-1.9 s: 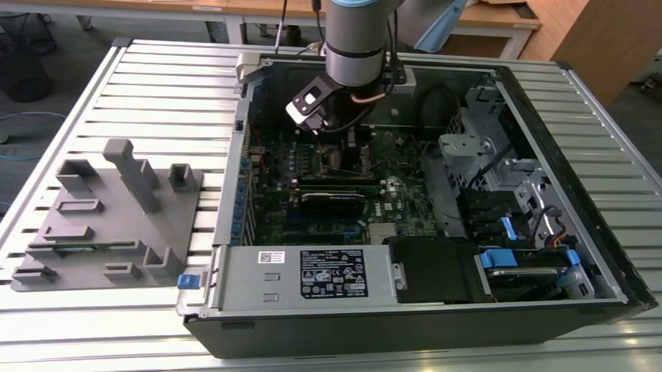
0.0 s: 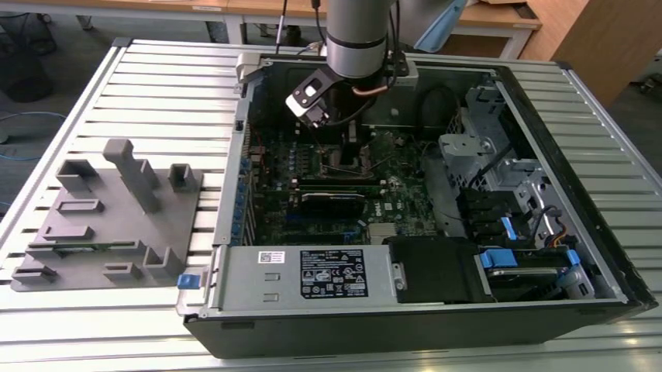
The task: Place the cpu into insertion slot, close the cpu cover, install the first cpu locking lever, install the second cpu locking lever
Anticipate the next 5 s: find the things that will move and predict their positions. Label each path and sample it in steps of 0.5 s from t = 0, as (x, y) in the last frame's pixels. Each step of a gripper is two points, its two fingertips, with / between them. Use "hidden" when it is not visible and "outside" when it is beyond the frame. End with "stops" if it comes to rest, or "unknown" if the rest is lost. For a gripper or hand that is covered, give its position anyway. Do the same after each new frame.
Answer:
gripper: (348, 174)/(346, 156) (348, 170)/(347, 161) (347, 166)/(347, 165) stops

